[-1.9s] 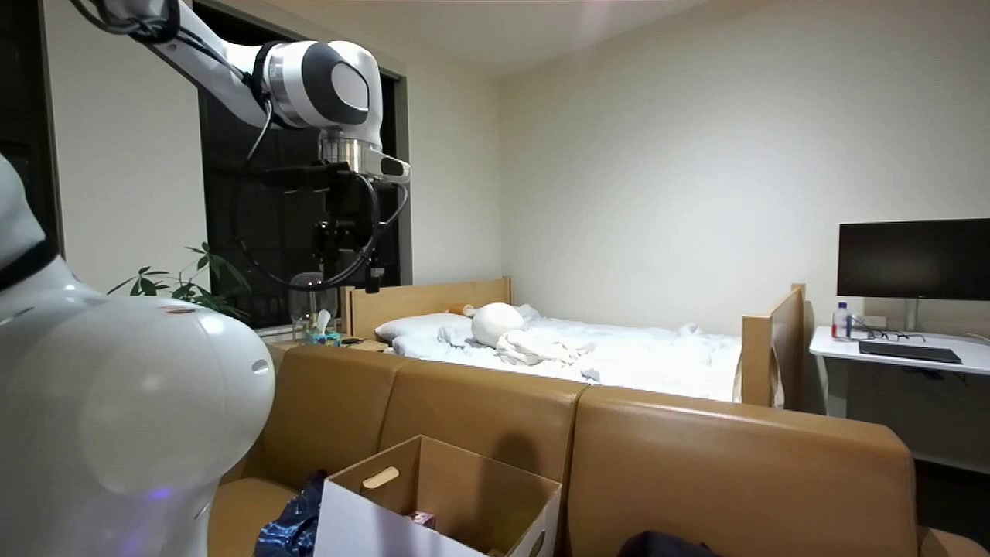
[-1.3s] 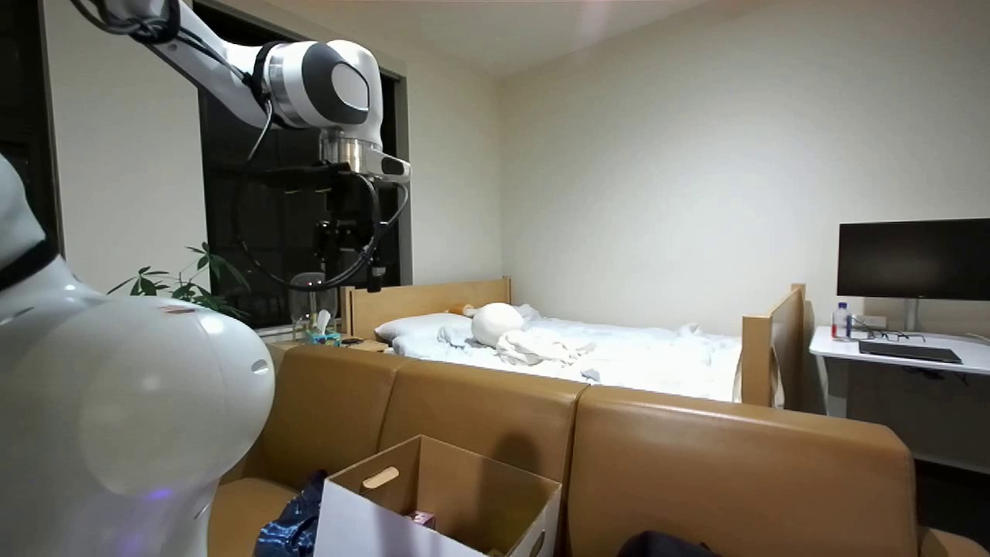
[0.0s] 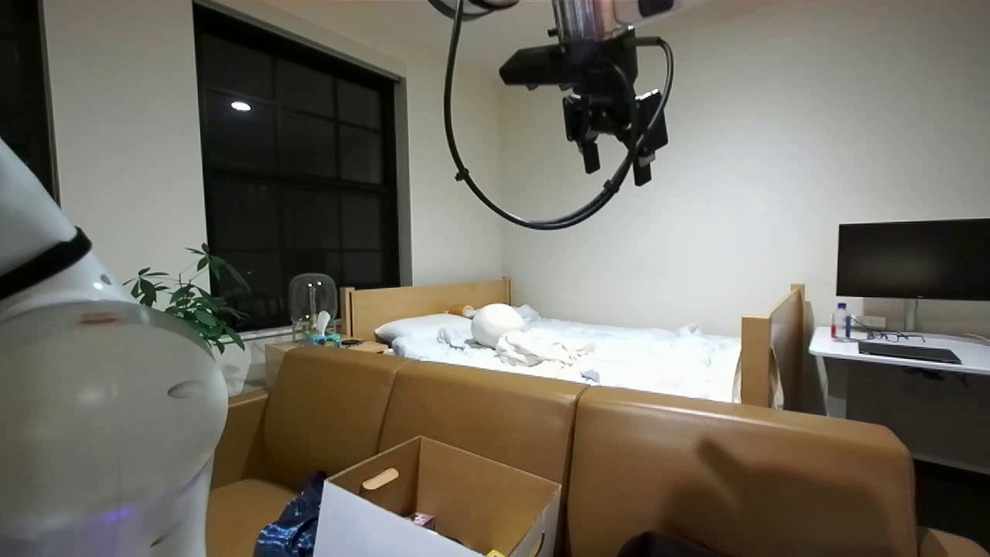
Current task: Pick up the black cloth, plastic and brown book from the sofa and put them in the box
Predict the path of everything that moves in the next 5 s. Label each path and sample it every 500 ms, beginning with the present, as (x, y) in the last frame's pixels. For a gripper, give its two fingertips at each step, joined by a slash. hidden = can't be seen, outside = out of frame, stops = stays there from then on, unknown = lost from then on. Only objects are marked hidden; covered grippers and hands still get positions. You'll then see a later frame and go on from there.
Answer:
black cloth garment: (667, 548) (667, 548) (667, 548) (667, 548) (667, 548) (667, 548) (667, 548) (667, 549) (666, 547) (675, 541) (691, 531)
gripper: (640, 183)/(595, 173) (646, 193)/(601, 182) (645, 261)/(613, 242) (696, 375)/(667, 351) (713, 404)/(683, 380) (664, 470)/(646, 443) outside/(654, 533) outside outside/(662, 550) (658, 553)/(658, 552) (704, 495)/(703, 495)

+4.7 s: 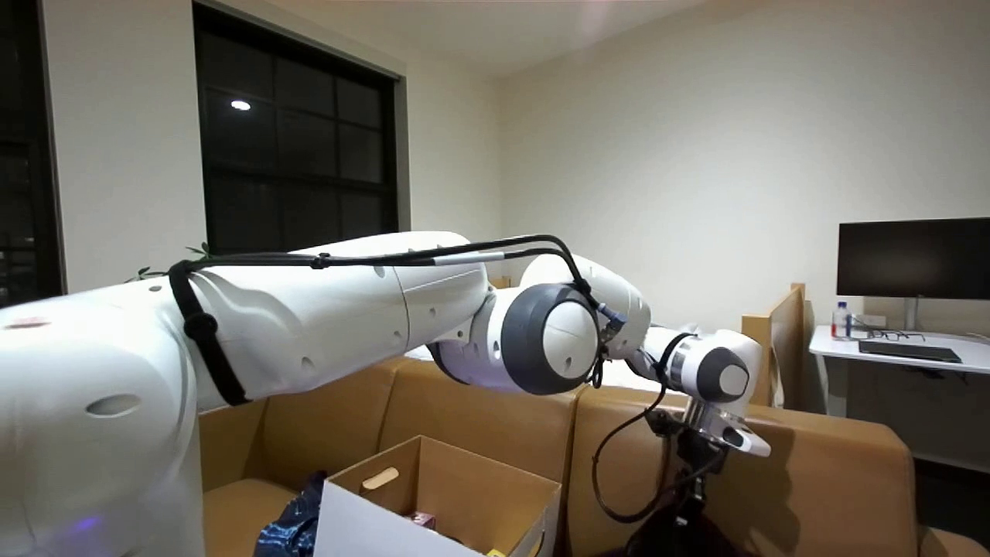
black cloth garment: (679, 538) (698, 528) (716, 517) (736, 505) (773, 466) (759, 400) (722, 371) (683, 345) (642, 320) (586, 308) (530, 296)
gripper: (674, 538)/(673, 536) (715, 474)/(714, 474) (740, 447)/(739, 446) (739, 442)/(738, 442) (745, 347)/(744, 346) (731, 265)/(730, 264) (684, 215)/(683, 214) (662, 198)/(661, 197) (600, 189)/(599, 188) (532, 185)/(531, 184) (499, 157)/(498, 156)

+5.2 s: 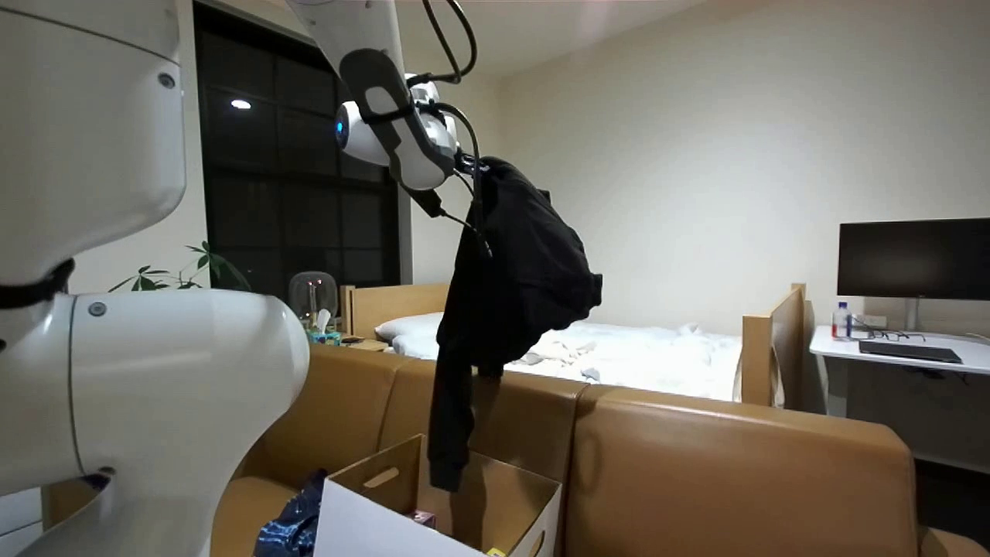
black cloth garment: (507, 291) (517, 368) (508, 422) (490, 438) (494, 448) (487, 462) (479, 476) (476, 482) (474, 484) (472, 491) (472, 492)
gripper: (493, 172)/(492, 171) (508, 251)/(508, 250) (493, 305)/(493, 304) (487, 302)/(487, 301) (443, 363)/(443, 362) (458, 396)/(458, 394) (436, 407)/(436, 406) (453, 406)/(453, 402) (450, 404)/(449, 393) (500, 359)/(497, 343) (607, 327)/(603, 305)

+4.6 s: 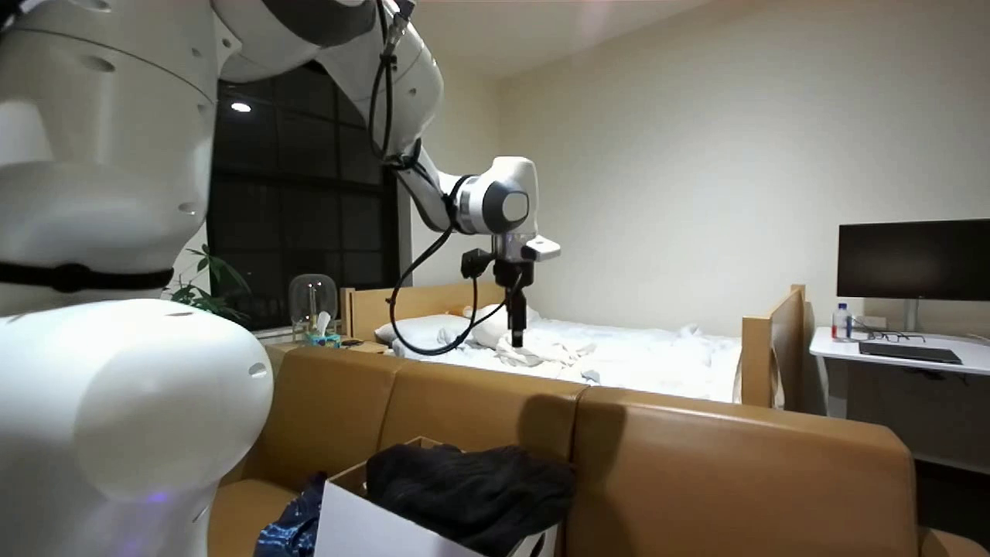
gripper: (517, 345)/(513, 329) (639, 333)/(634, 308) (746, 382)/(741, 345) (734, 395)/(732, 362) (745, 502)/(749, 473) outside outside outside outside outside outside

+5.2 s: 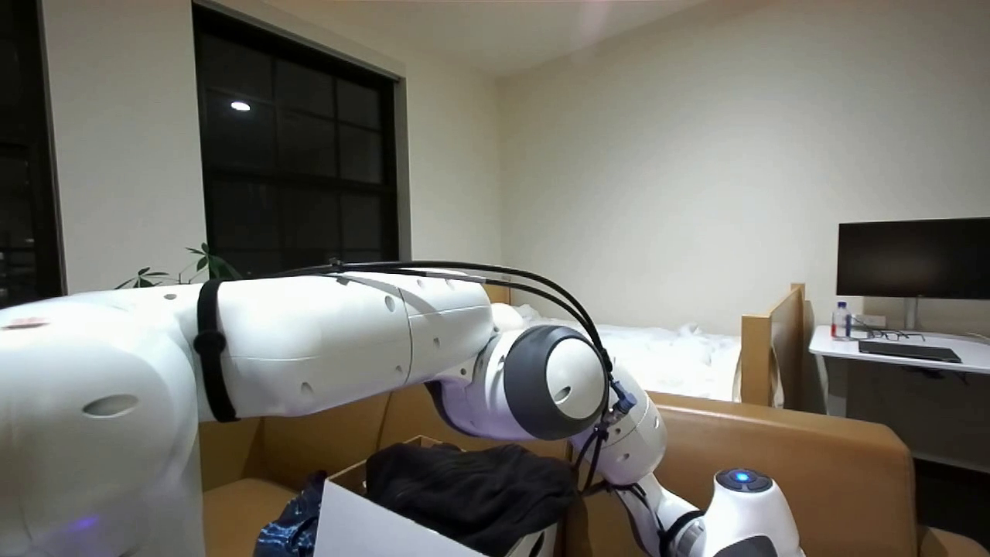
clear plastic bag with pink zip: hidden hidden hidden hidden hidden hidden hidden (727, 497) (659, 384) (642, 396) (643, 413)
gripper: outside outside outside outside outside outside outside (718, 478)/(718, 478) (644, 359)/(644, 358) (628, 348)/(628, 347) (644, 384)/(643, 384)

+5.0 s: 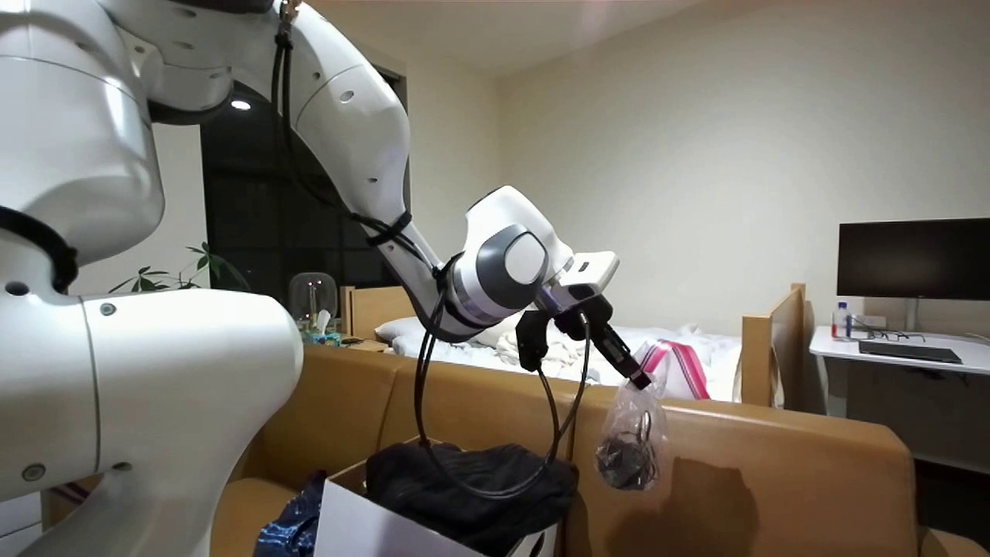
clear plastic bag with pink zip: (643, 413) (587, 446) (501, 435) (460, 443) (436, 449) (435, 457) (430, 479) (430, 487) (427, 491) (424, 495) (422, 498)
gripper: (644, 384)/(643, 384) (583, 412)/(583, 412) (502, 404)/(501, 403) (447, 405)/(447, 404) (421, 407)/(421, 407) (420, 419)/(420, 418) (413, 447)/(412, 447) (440, 473)/(440, 472) (422, 508)/(422, 508) (426, 501)/(415, 500) (432, 489)/(405, 484)

